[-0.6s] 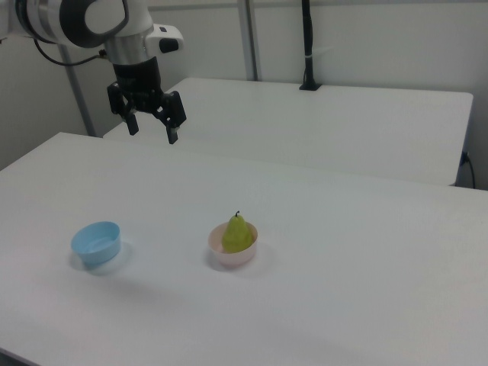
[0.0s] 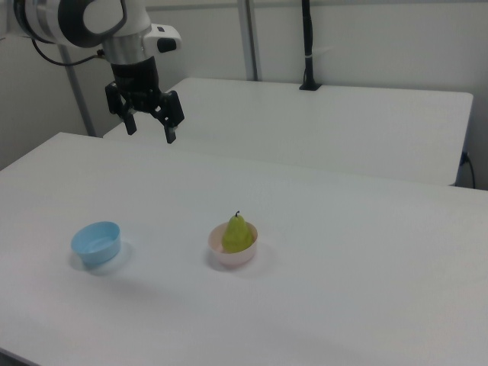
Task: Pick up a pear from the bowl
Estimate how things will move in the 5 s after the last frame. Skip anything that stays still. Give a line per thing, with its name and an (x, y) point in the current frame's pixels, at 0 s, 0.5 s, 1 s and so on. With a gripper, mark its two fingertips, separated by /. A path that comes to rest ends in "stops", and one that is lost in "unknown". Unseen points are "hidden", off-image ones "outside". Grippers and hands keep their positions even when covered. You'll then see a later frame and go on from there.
green pear: (237, 235) (237, 235) (237, 235) (237, 235) (237, 235) (237, 235) (236, 235) (236, 231) (244, 227) (270, 227) (296, 227)
gripper: (171, 141)/(135, 134) (173, 141)/(136, 135) (185, 146)/(146, 143) (211, 155)/(174, 155) (227, 186)/(192, 185) (245, 212)/(211, 210) (251, 231)/(223, 228) (247, 232)/(228, 230) (245, 213)/(226, 211) (256, 182)/(237, 180) (297, 196)/(274, 194)

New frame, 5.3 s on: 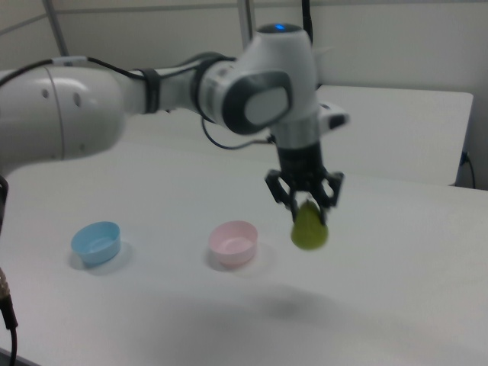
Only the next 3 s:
green pear: (310, 226) (320, 247) (331, 267) (340, 284) stops
gripper: (323, 222)/(299, 220) (347, 262)/(322, 256) (355, 280)/(331, 273) (363, 279)/(327, 268) (337, 215)/(295, 209) (249, 149)/(208, 145) (180, 138)/(143, 133)

